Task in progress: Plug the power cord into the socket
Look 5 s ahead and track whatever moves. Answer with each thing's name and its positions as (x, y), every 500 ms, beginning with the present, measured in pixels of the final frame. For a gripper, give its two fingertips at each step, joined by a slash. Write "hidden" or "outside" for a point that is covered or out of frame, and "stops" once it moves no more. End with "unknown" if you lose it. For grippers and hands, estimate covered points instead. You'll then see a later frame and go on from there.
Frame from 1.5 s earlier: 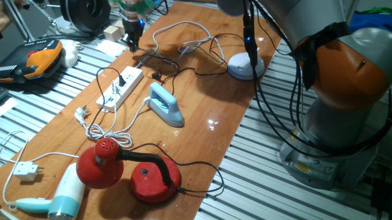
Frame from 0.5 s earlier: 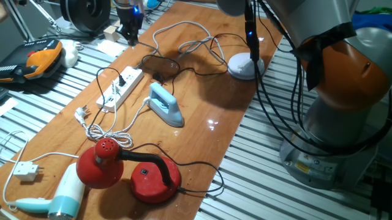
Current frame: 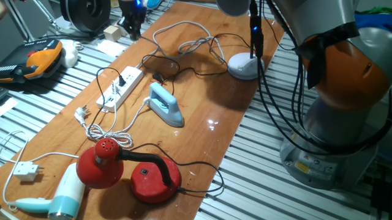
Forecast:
grey power cord plug: (135, 37) (136, 41) (138, 46) (137, 51) (135, 53) (135, 53) (135, 53) (130, 62) (129, 68) stops
gripper: (133, 38)/(137, 35) (136, 38)/(140, 35) (136, 46)/(140, 44) (134, 53)/(139, 50) (133, 54)/(137, 51) (133, 54)/(137, 50) (133, 55)/(137, 51) (127, 63)/(131, 59) (126, 70)/(130, 66) stops

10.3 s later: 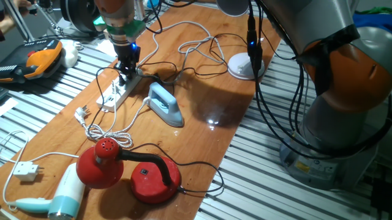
gripper: (129, 78)/(132, 74) (126, 77)/(133, 70) (123, 69)/(134, 57) (127, 57)/(133, 51) (130, 45)/(131, 45) (131, 46)/(131, 46) (131, 49)/(131, 49) (131, 50)/(131, 50) (131, 52)/(131, 52) stops

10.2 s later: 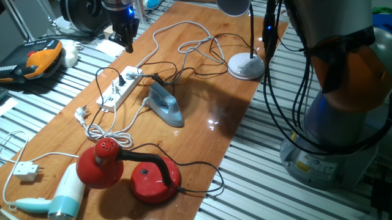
gripper: (129, 51)/(129, 51) (128, 51)/(128, 51) (128, 52)/(128, 52) (128, 52)/(128, 52) (127, 53)/(127, 53) (127, 53)/(127, 53) (127, 53)/(127, 53) (128, 53)/(128, 53) (129, 53)/(129, 53) (133, 51)/(133, 51) (137, 55)/(137, 55)

